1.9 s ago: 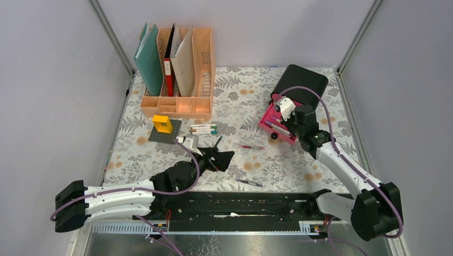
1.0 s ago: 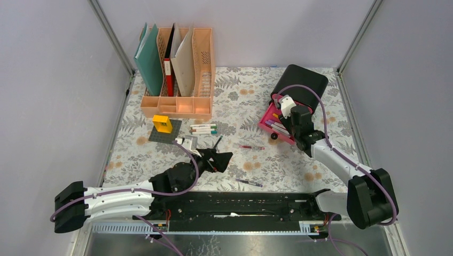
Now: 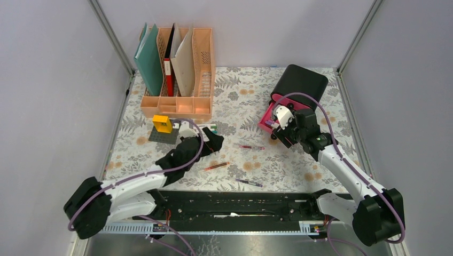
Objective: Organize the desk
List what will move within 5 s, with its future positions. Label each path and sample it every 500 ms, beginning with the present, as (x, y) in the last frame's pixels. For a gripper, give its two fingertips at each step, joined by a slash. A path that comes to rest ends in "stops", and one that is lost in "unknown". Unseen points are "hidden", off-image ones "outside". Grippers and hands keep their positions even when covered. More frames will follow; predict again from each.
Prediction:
white marker with teal cap: (204, 132) hidden hidden (204, 133) (203, 134) (202, 136) (200, 139) (197, 142) stops
robot's left gripper: (207, 142)/(222, 137) (203, 141)/(217, 130) (199, 140)/(209, 130) (200, 136)/(209, 127) (201, 134)/(207, 129) (201, 135)/(204, 133) (193, 144)/(200, 139) (190, 146)/(199, 140) (186, 145)/(196, 140) (187, 147)/(195, 143) (192, 143)/(193, 143)

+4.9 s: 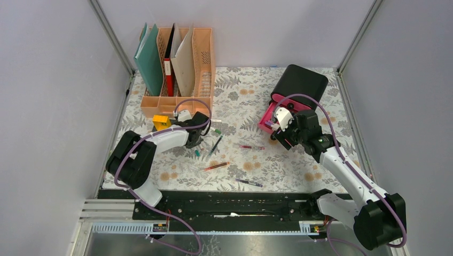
white marker with teal cap: (195, 144) (191, 148) (210, 147) (229, 149) (242, 146) (251, 144) (255, 141) (257, 139) (262, 135) (277, 126) (281, 130)
robot's left gripper: (191, 143)/(193, 143) (190, 148)/(191, 147) (209, 143)/(210, 142) (229, 145)/(230, 145) (244, 142)/(245, 142) (251, 139)/(251, 140) (255, 137)/(255, 138) (257, 136)/(259, 136) (231, 133)/(243, 139) (211, 138)/(224, 142) (207, 142)/(222, 145)
robot's right gripper: (280, 139)/(290, 127) (275, 143)/(285, 129) (266, 156)/(272, 136) (262, 162)/(265, 142) (259, 162)/(259, 143) (255, 154)/(257, 141) (254, 151)/(256, 142) (254, 148)/(255, 147) (259, 143)/(260, 141) (277, 131)/(279, 129) (289, 120)/(291, 119)

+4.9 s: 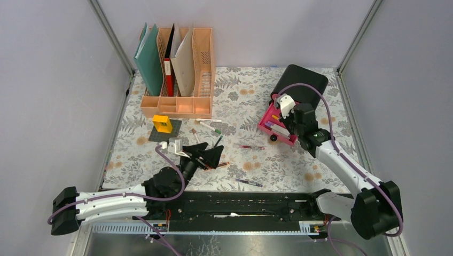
white marker with brown cap: (198, 140) (198, 140) (198, 140) (198, 140) hidden hidden hidden hidden hidden (210, 141) (229, 141)
robot's left gripper: (207, 142)/(222, 145) (206, 142)/(221, 144) (205, 144)/(221, 145) (202, 143)/(219, 141) (196, 142)/(210, 136) (196, 146)/(207, 141) (195, 143)/(203, 140) (196, 140)/(198, 138) (196, 142)/(196, 142) (209, 141)/(209, 141) (229, 142)/(229, 142)
robot's right gripper: (289, 121)/(291, 119) (285, 122)/(299, 114) (279, 132)/(292, 119) (277, 138)/(289, 124) (276, 138)/(288, 124) (276, 138)/(288, 124) (276, 138)/(288, 124) (275, 138)/(287, 124) (274, 139)/(286, 125) (266, 148)/(276, 130) (261, 158)/(266, 138)

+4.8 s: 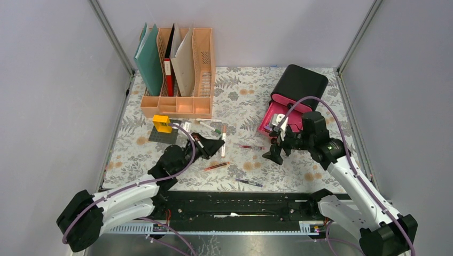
white marker with brown cap: (224, 141) (239, 141) (251, 141) (256, 139) (260, 138) (268, 135) (277, 132) stops
robot's left gripper: (223, 140)/(223, 140) (239, 144)/(239, 144) (253, 139)/(253, 139) (257, 138)/(257, 138) (254, 137)/(258, 139) (230, 138)/(242, 143) (215, 143)/(229, 147) (213, 144)/(227, 147) (212, 144)/(226, 147) (208, 145)/(223, 145) (204, 137)/(219, 129)
robot's right gripper: (262, 155)/(269, 135) (259, 160)/(262, 141) (252, 155)/(256, 141) (252, 151)/(254, 142) (254, 149)/(254, 148) (264, 142)/(264, 141) (282, 129)/(283, 128) (289, 126)/(295, 120) (285, 131)/(298, 118) (281, 135)/(294, 121) (280, 136)/(293, 122)

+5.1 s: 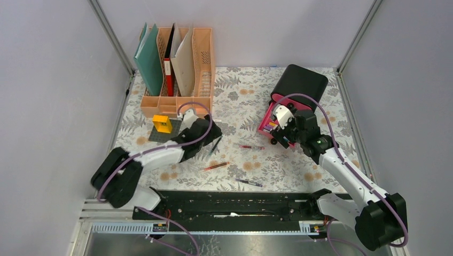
white marker with green cap: hidden hidden hidden hidden hidden (220, 134) (229, 136) (246, 139) (255, 142) (257, 144) (263, 142)
robot's left gripper: (205, 138)/(220, 129) (208, 135)/(219, 128) (209, 131)/(216, 127) (208, 133)/(209, 132) (201, 135)/(202, 134) (211, 137)/(212, 137) (232, 142)/(232, 142) (248, 144)/(248, 144) (256, 146)/(256, 146) (258, 147)/(258, 147) (244, 140)/(254, 147)
robot's right gripper: (280, 136)/(293, 122) (280, 136)/(293, 121) (280, 136)/(293, 121) (280, 135)/(294, 121) (277, 138)/(289, 123) (268, 146)/(278, 128) (259, 158)/(263, 139) (255, 146)/(261, 135) (255, 141)/(259, 134) (256, 139)/(256, 138) (259, 140)/(260, 138)

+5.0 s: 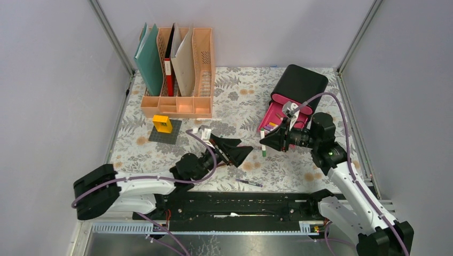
white marker with green cap: (263, 142) (284, 127) hidden hidden hidden hidden hidden hidden hidden hidden hidden
robot's left gripper: (241, 140)/(252, 146) (218, 143)/(233, 145) (216, 144)/(232, 145) (215, 144)/(231, 145) (211, 145)/(227, 143) (211, 134)/(227, 126) (209, 131)/(221, 123) (209, 126)/(222, 117) (207, 126)/(217, 119) (207, 132)/(210, 130) (201, 136)/(210, 132)
robot's right gripper: (260, 140)/(261, 138) (280, 122)/(282, 121) (289, 116)/(292, 114) (284, 118)/(297, 111) (273, 137)/(286, 121) (273, 141)/(285, 124) stops

